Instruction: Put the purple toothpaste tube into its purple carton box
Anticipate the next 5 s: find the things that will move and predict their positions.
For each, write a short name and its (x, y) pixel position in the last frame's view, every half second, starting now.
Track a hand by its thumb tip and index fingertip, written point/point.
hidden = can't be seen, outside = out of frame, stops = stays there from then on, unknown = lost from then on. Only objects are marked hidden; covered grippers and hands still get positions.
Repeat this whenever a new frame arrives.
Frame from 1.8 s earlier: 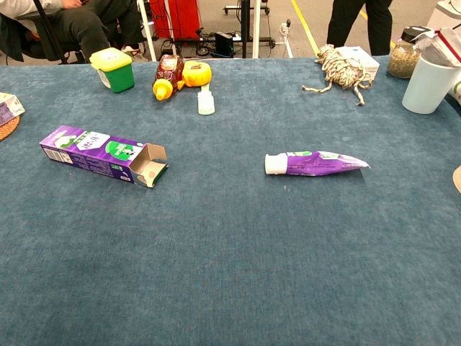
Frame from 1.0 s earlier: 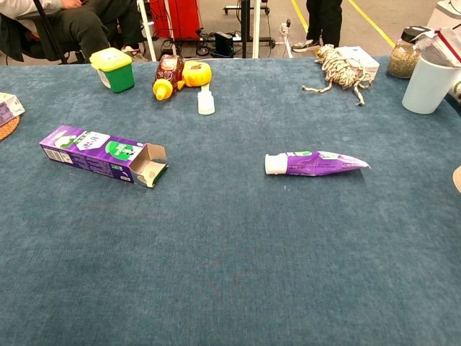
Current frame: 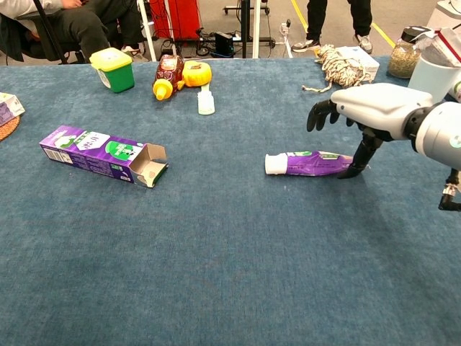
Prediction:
purple toothpaste tube: (316, 164) (316, 162) (315, 161) (312, 160) (310, 149) (321, 132) (337, 123) (340, 127) (335, 130) (324, 121) (317, 115)
purple carton box: (102, 155) (102, 155) (102, 155) (102, 155) (102, 155) (102, 155) (102, 155) (104, 156) (99, 143) (137, 143) (174, 142)
left robot hand: outside outside outside outside outside (6, 134)/(52, 78) (37, 166)/(96, 106) (67, 173)/(109, 132) (73, 156)/(102, 125) (110, 156)/(139, 125) (146, 155)/(174, 123)
right robot hand: (339, 177)/(310, 130) (336, 172)/(314, 136) (332, 169)/(317, 143) (325, 169)/(315, 146) (324, 157)/(315, 135) (336, 141)/(328, 118) (352, 131)/(344, 108) (355, 135)/(346, 111) (349, 139)/(341, 115) (338, 130)/(330, 106) (332, 123)/(324, 99)

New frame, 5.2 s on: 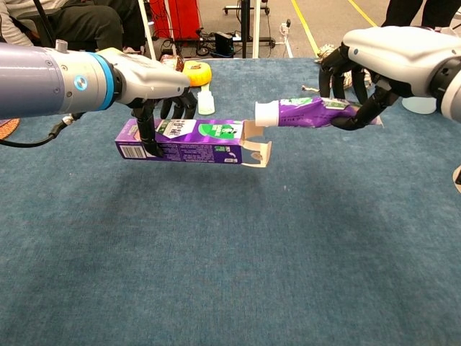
purple toothpaste tube: (317, 113) (313, 118) (308, 119) (308, 121) (297, 126) (296, 130) (297, 150) (301, 142) (324, 102) hidden hidden
purple carton box: (189, 141) (193, 127) (203, 123) (212, 125) (232, 131) (239, 132) (236, 138) (237, 138) (249, 97) (230, 53) (228, 63)
left robot hand: (161, 154)/(189, 121) (166, 142)/(193, 107) (175, 141)/(201, 105) (184, 141)/(210, 106) (204, 148)/(229, 111) (213, 149)/(235, 113) (213, 149)/(232, 114) (216, 153)/(229, 117) (226, 121)/(229, 82) (206, 84)/(205, 40) (201, 96)/(204, 49)
right robot hand: (332, 122)/(325, 97) (328, 127)/(320, 103) (324, 130)/(316, 105) (322, 132)/(314, 108) (313, 141)/(302, 116) (318, 145)/(305, 115) (332, 100)/(357, 39) (367, 90)/(377, 0) (398, 82)/(381, 1) (424, 56)/(414, 0) (435, 57)/(428, 0)

